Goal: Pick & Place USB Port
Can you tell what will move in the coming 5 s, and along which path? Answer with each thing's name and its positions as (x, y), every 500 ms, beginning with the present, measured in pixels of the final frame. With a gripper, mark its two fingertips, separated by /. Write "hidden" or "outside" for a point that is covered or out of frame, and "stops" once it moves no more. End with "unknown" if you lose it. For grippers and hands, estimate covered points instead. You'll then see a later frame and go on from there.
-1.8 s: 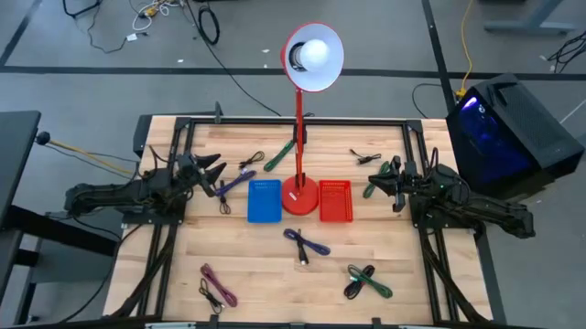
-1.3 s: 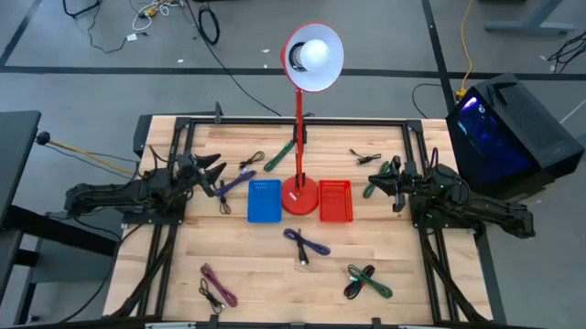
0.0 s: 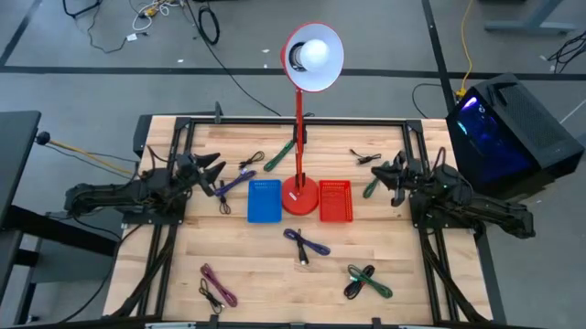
black USB cable: (366, 158) (366, 158) (366, 158) (366, 158) (366, 158) (366, 158) (366, 158) hidden hidden (328, 196) (330, 196)
robot's right gripper: (372, 169)/(372, 168) (413, 151)/(412, 149) (368, 127)/(370, 125) (368, 137)/(371, 134) (363, 153)/(370, 142) (366, 166)/(372, 154) (366, 165)/(371, 155) (362, 154)/(363, 153) (333, 171)/(334, 170) (335, 206)/(336, 205) (329, 202)/(330, 202)

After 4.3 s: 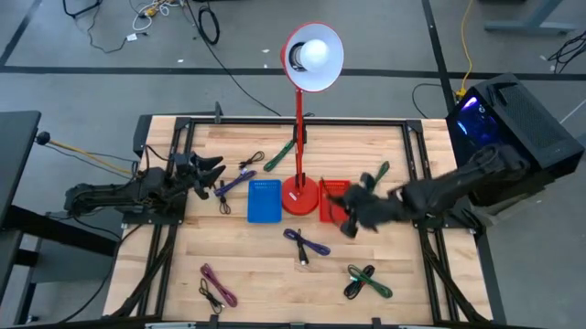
robot's right gripper: (334, 201)/(335, 199) (328, 206)/(329, 205) (330, 200)/(331, 200) (329, 200)/(330, 199) (327, 202)/(333, 198) (350, 180)/(355, 176) (362, 188)/(364, 179) (364, 197)/(365, 185) (364, 197)/(366, 185) (366, 202)/(368, 190) (367, 201)/(368, 194)

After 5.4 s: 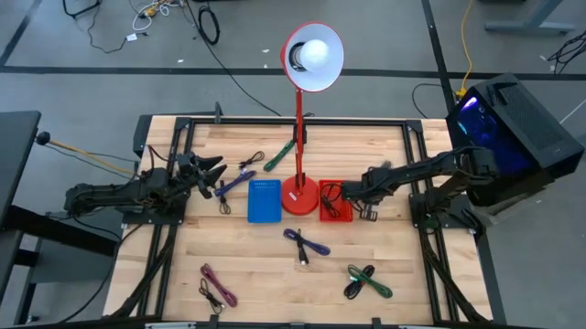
green cable bundle: (376, 179) (352, 179) (322, 186) (291, 199) (274, 203) (275, 202) (275, 202) (272, 193) (263, 178) (261, 180) (266, 187)
robot's left gripper: (223, 158)/(227, 166) (226, 162)/(228, 170) (232, 180)/(231, 191) (261, 187)/(260, 202) (278, 198)/(276, 213) (281, 200)/(279, 215) (280, 205)/(280, 206) (265, 187)/(266, 188) (259, 188)/(260, 189) (264, 192)/(264, 193) (265, 197)/(268, 198)
robot's right gripper: (370, 195)/(370, 195) (348, 167)/(348, 167) (319, 194)/(319, 194) (295, 212)/(295, 212) (288, 220)/(288, 220) (286, 220)/(286, 220) (286, 217)/(286, 217) (298, 210)/(298, 204) (321, 187)/(323, 181) (323, 197)/(325, 192) (322, 196)/(324, 191)

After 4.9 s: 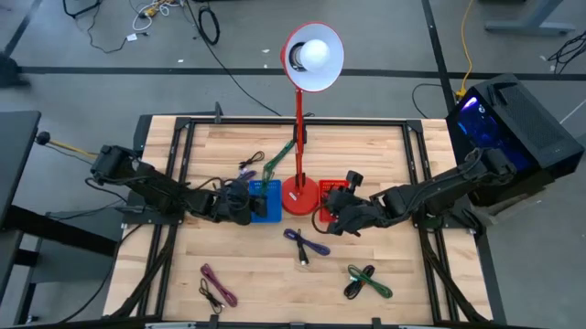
green cable bundle: (266, 186) (267, 192) (268, 197) stops
purple cable bundle: (235, 183) (235, 183) (235, 183) (235, 183) (235, 183) (234, 176) (232, 168) (230, 159) (240, 172) (250, 186) (259, 189)
robot's left gripper: (266, 197)/(267, 198) (264, 195)/(271, 197) (257, 174)/(263, 181) (225, 177)/(231, 184) (226, 179)/(232, 185) (229, 182)/(235, 189) (230, 187)/(231, 188) (227, 161)/(228, 162) (242, 180)/(242, 181) (250, 192)/(250, 192) (264, 196)/(265, 196)

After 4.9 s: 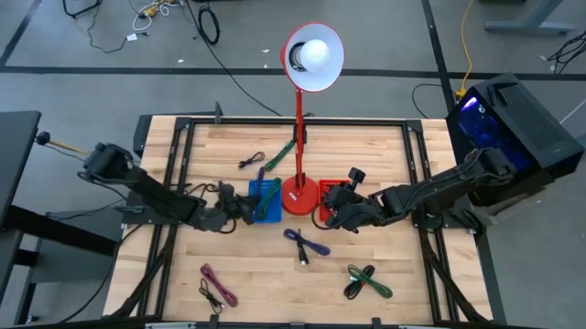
black USB cable: (223, 198) (223, 198) (223, 198) (223, 198) (223, 198) (223, 198) (223, 198) (223, 198) (225, 194) (231, 182) (255, 189)
robot's left gripper: (262, 196)/(263, 196) (268, 196)/(269, 197) (266, 196)/(272, 199) (267, 192)/(272, 196) (230, 193)/(236, 195) (215, 204)/(222, 204) (217, 203)/(225, 203) (220, 204)/(227, 204) (219, 205)/(219, 205) (230, 183)/(231, 183) (253, 195)/(253, 196)
robot's right gripper: (324, 190)/(326, 185) (324, 190)/(326, 185) (324, 190)/(326, 185) (324, 190)/(327, 185) (324, 192)/(326, 187) (324, 192)/(326, 187) (324, 194)/(327, 189) (325, 196)/(327, 191) (325, 196)/(327, 191) (321, 186)/(324, 181) (293, 194)/(294, 188)

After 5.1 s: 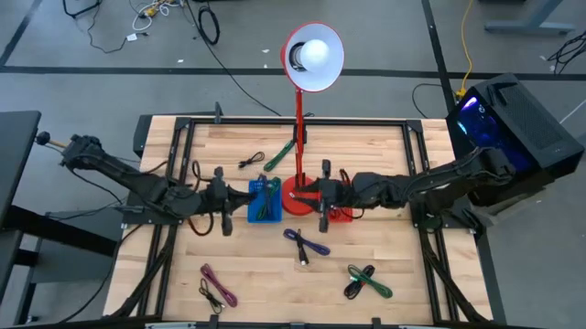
black USB cable: (258, 190) (271, 192) (280, 191) (285, 190) (294, 191) (315, 195) (333, 194) (336, 195) (333, 195) stops
robot's left gripper: (255, 196)/(256, 197) (270, 197)/(270, 198) (282, 190)/(282, 191) (285, 193)/(285, 194) (286, 187)/(286, 194) (269, 179)/(271, 187) (264, 178)/(266, 186) stops
robot's right gripper: (291, 197)/(292, 190) (290, 201)/(290, 189) (284, 201)/(285, 186) (280, 193)/(281, 180) (283, 188)/(283, 188) (312, 197)/(312, 197) (335, 194)/(335, 194) (338, 194)/(338, 194) (334, 194)/(340, 191) (317, 215)/(320, 207) (304, 242)/(306, 236)

